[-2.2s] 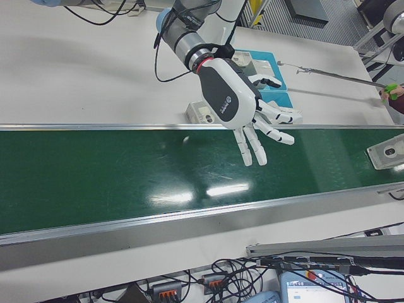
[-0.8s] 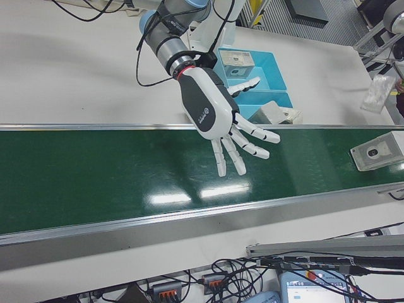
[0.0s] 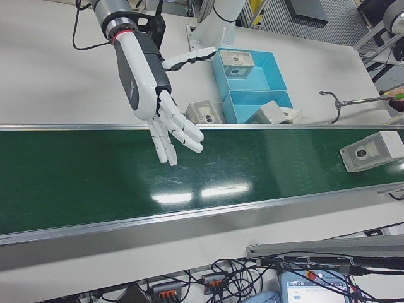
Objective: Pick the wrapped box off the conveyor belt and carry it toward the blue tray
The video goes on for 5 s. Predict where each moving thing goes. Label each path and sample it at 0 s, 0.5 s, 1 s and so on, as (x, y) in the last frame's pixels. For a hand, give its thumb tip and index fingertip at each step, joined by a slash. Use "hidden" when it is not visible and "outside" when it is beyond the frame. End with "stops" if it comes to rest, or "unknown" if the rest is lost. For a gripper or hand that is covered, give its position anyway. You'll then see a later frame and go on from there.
wrapped grey box: (372, 151) (366, 151) (358, 152) (351, 153) (342, 153) (332, 153) (324, 154) (317, 154) (309, 155) (297, 155) (286, 156)
wrapped grey box: (267, 117) (267, 117) (264, 117) (264, 117) (264, 117) (265, 115) (304, 113) (356, 110) (389, 109) (387, 110) (384, 111)
wrapped beige box: (286, 118) (286, 117) (328, 73) (372, 102) (392, 117) (392, 120) hidden hidden hidden hidden hidden
reacher tool with green handle: (365, 102) (349, 105) (366, 74) hidden hidden (331, 110) (353, 103) (381, 93) (391, 84) (366, 76) (342, 68)
white robot hand: (216, 50)/(203, 139) (216, 42)/(206, 126) (223, 56)/(216, 136) (231, 64)/(227, 143) (235, 69)/(232, 146) (235, 72)/(234, 147) (234, 77)/(233, 151) (233, 84)/(231, 157) (234, 91)/(233, 163) (239, 102)/(241, 169) (245, 113)/(249, 176)
human hand holding reacher: (393, 94)/(390, 101) (391, 93)/(393, 101) (393, 92)/(387, 95) outside outside (385, 105)/(378, 112) outside outside outside outside outside

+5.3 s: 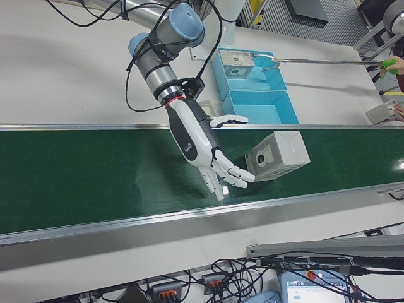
wrapped grey box: (278, 156) (268, 156) (258, 155) (252, 152) (248, 148) (248, 140) (266, 112) (284, 85) (285, 80) (280, 82) (274, 87)
wrapped beige box: (237, 64) (237, 64) (237, 64) (241, 65) (246, 67) (259, 70) (309, 81) (360, 92) (372, 95) stops
reacher tool with green handle: (325, 62) (325, 63) (325, 64) (323, 65) (322, 66) (323, 67) (340, 68) (357, 69) (354, 71) (346, 74) (338, 76)
white robot hand: (248, 120)/(254, 180) (250, 121)/(256, 180) (251, 123)/(258, 181) (252, 122)/(258, 176) (254, 121)/(257, 169) (258, 115)/(260, 159) (273, 89)/(279, 131) (289, 62)/(299, 103) (298, 45)/(313, 82) (305, 31)/(325, 64) (308, 20)/(334, 49)
human hand holding reacher: (386, 66)/(381, 74) (385, 66)/(379, 74) (384, 66)/(378, 74) (384, 69)/(378, 76) (383, 72)/(378, 79) (384, 76)/(379, 82) (390, 81)/(386, 87) (396, 86)/(392, 92) outside outside outside
human hand handling boxes: (394, 105)/(395, 111) (394, 105)/(395, 111) (393, 105)/(395, 111) (393, 105)/(395, 111) (394, 105)/(395, 111) (394, 105)/(395, 111) outside outside outside outside (401, 119)/(396, 123)

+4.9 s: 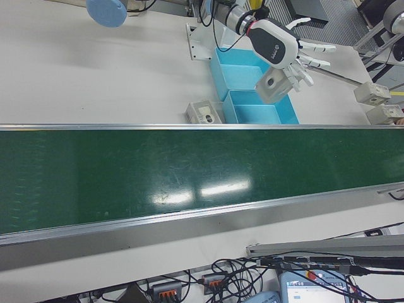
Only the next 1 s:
wrapped grey box: (275, 85) (261, 102) (250, 116)
wrapped grey box: (385, 115) (391, 117) (395, 119)
white robot hand: (311, 19)/(336, 48) (293, 31)/(318, 55) (279, 40)/(303, 61)

